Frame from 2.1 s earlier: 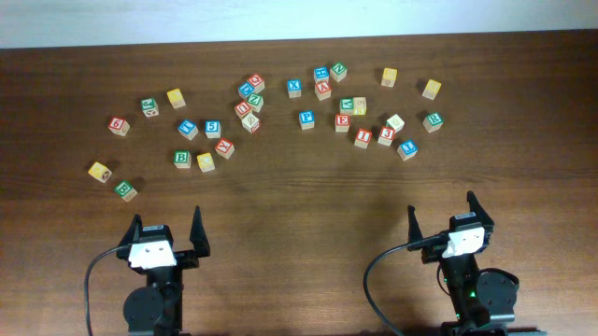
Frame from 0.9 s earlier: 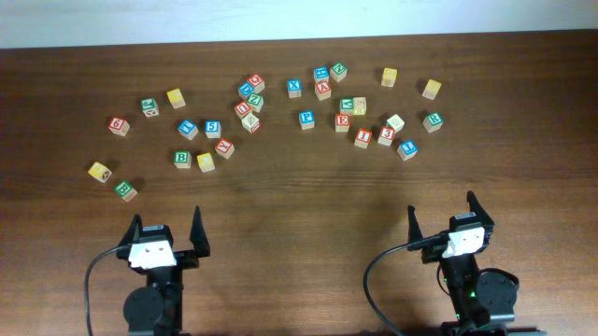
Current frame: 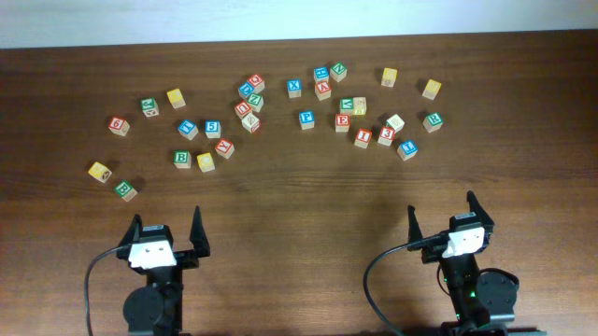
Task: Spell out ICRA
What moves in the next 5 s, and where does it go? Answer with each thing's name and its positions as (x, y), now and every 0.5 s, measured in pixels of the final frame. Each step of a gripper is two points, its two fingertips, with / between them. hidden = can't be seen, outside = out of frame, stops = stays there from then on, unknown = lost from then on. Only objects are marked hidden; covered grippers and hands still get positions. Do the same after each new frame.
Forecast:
robot's left gripper: (140, 216)/(192, 209) (140, 216)/(192, 209) (143, 215)/(194, 209) (176, 206)/(227, 221) (165, 180)/(220, 198) (196, 185)/(198, 185) (198, 188)/(198, 188) (206, 188)/(206, 188) (216, 189)/(216, 189) (221, 189)/(221, 189) (221, 189)/(221, 189)

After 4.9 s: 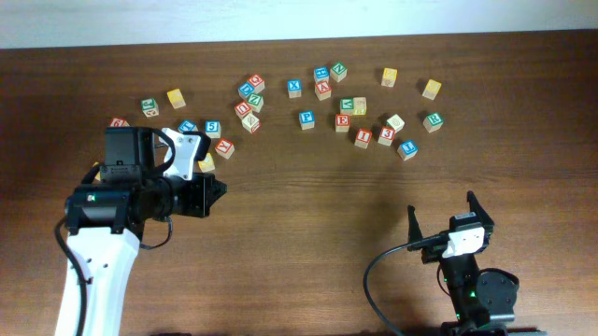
robot's left gripper: (221, 189)/(221, 189) (221, 188)/(221, 188) (218, 190)/(227, 190) (202, 189)/(243, 191) stops

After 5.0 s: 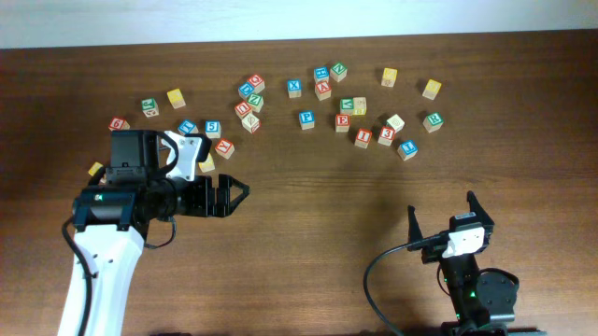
robot's left gripper: (202, 189)/(243, 191) (195, 132)/(237, 136) (143, 98)/(197, 91) (160, 73)/(160, 73) (197, 123)/(197, 123) (249, 136)/(249, 136) (267, 149)/(267, 149) (270, 148)/(270, 148) (338, 102)/(338, 102) (355, 125)/(384, 141) (354, 131)/(375, 144)

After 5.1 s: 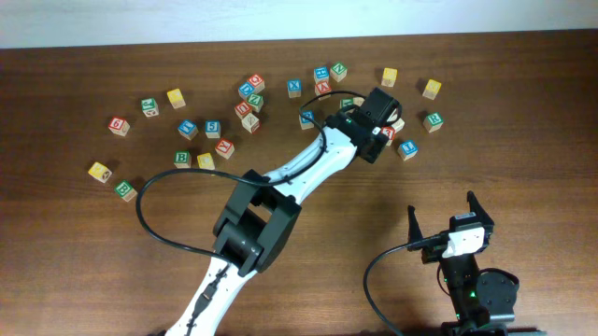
red letter I block: hidden hidden hidden hidden hidden (241, 195) (237, 205) (234, 215) (232, 220) stops
robot's left gripper: (354, 129)/(376, 143) (360, 129)/(373, 137) (361, 131)/(368, 135) (346, 114)/(354, 118) (242, 141)/(252, 142) (233, 196)/(242, 196) (224, 216)/(231, 216) (221, 218)/(235, 218) (225, 223)/(237, 223) (219, 220)/(231, 221) (215, 220)/(231, 220)

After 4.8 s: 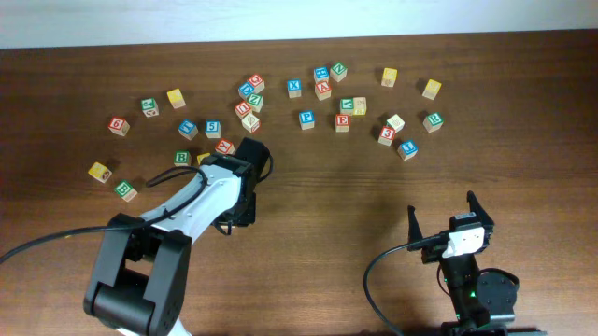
robot's left gripper: (216, 220)/(232, 221) (214, 221)/(227, 220) (217, 221)/(228, 220) (213, 220)/(233, 219) (213, 219)/(233, 218) (217, 220)/(228, 220) (206, 204)/(241, 203) (225, 121)/(225, 121) (220, 120)/(226, 119) (222, 54)/(222, 54) (227, 71)/(227, 71)

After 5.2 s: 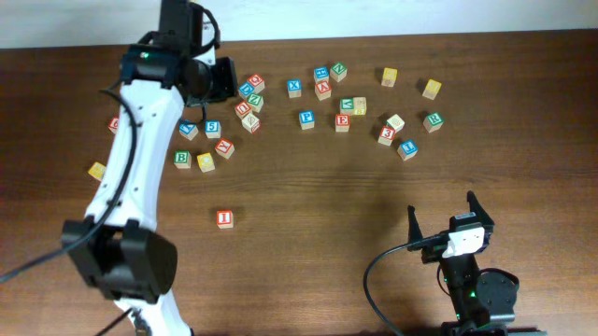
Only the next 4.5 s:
robot's left gripper: (227, 90)/(227, 90) (233, 121)/(235, 120) (235, 124)/(235, 124) (236, 141)/(236, 141) (236, 141)/(236, 141) (236, 144)/(236, 144) (231, 146)/(246, 143) (257, 148)/(257, 148) (281, 158)/(281, 158) (291, 157)/(291, 157)

